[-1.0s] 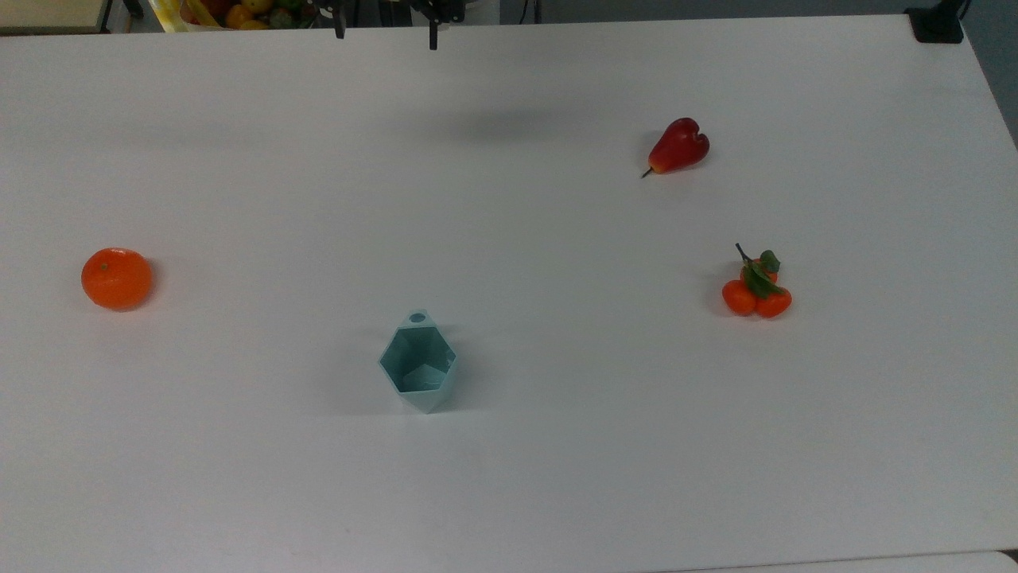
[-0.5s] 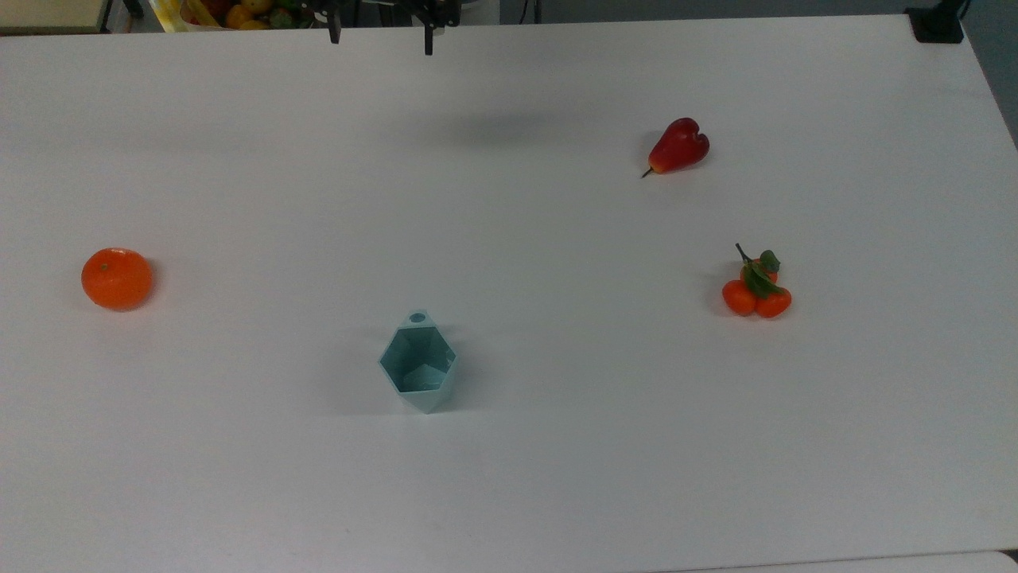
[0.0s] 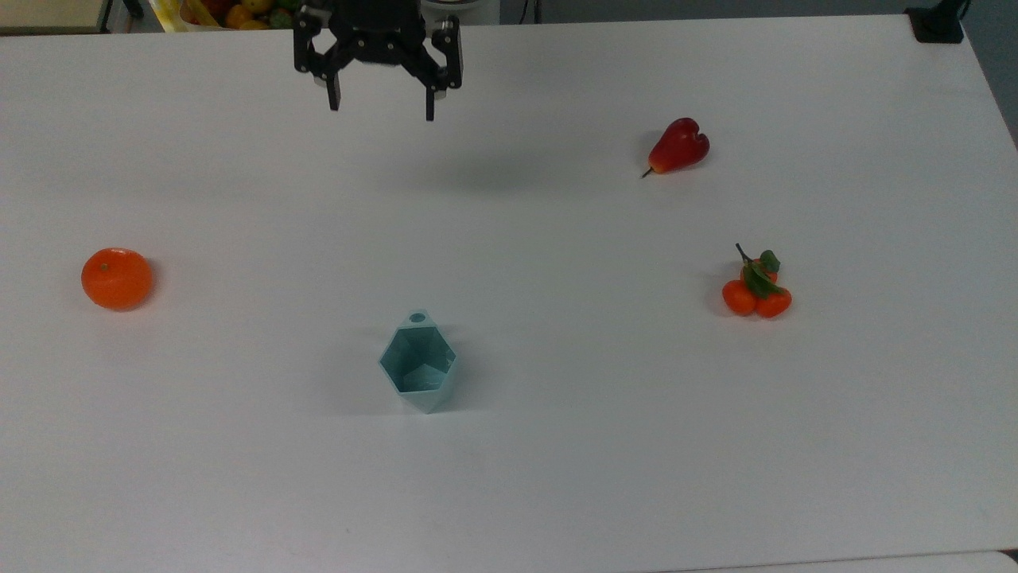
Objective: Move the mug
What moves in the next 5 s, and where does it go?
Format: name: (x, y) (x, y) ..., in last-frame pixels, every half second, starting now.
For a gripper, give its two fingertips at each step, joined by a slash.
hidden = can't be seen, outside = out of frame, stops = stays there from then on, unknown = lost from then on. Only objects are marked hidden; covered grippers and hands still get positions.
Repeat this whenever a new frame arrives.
teal hexagonal mug: (420, 364) (420, 364) (420, 364) (420, 364) (422, 365) (428, 368) (421, 308) (416, 197) (414, 174) stops
gripper: (339, 107)/(425, 116) (347, 200)/(431, 207) (364, 278)/(443, 283) (377, 310)/(449, 313) (410, 335)/(451, 336) (421, 337)/(439, 338) (413, 283)/(432, 283) (415, 163)/(432, 164) (410, 147)/(427, 148) (397, 134)/(440, 137) (361, 77)/(437, 85)

